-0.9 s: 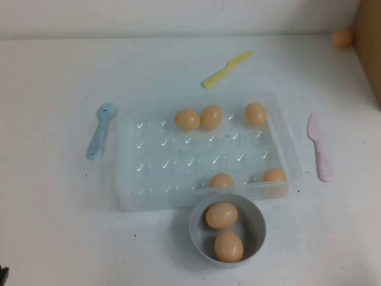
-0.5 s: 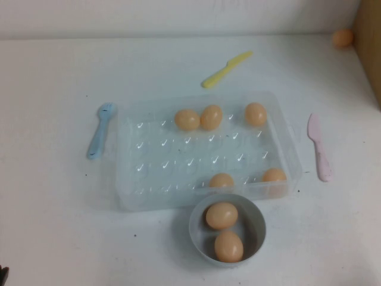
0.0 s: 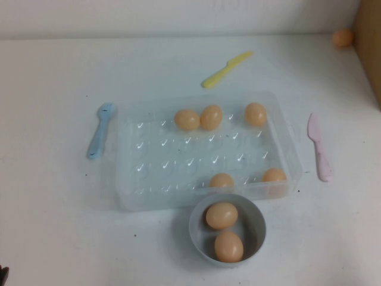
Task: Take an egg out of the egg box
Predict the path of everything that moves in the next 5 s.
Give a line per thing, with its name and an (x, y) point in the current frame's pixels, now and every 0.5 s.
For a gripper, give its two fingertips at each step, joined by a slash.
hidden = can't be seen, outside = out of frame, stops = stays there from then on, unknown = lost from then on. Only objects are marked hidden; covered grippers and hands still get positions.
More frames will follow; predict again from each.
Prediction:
robot's right gripper: outside outside outside outside (340, 152)/(340, 152) (282, 114)/(282, 114) (248, 119)/(265, 110) (241, 111)/(257, 101) (246, 114)/(262, 105) (247, 114)/(261, 106) (241, 88)/(257, 81)

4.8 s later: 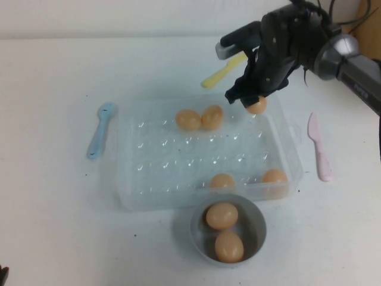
brown egg: (255, 102) (249, 143) (243, 184) (241, 220) (243, 233) (243, 242) stops
brown egg: (229, 247) (229, 247) (229, 247) (228, 247) (221, 246) (214, 245) stops
robot's right gripper: (246, 102)/(261, 95) (211, 102)/(226, 94) (230, 224)/(245, 209) (228, 218)/(242, 204) (233, 231)/(257, 210) (244, 146)/(244, 145) (315, 184)/(315, 184) (368, 232)/(368, 232) outside outside outside

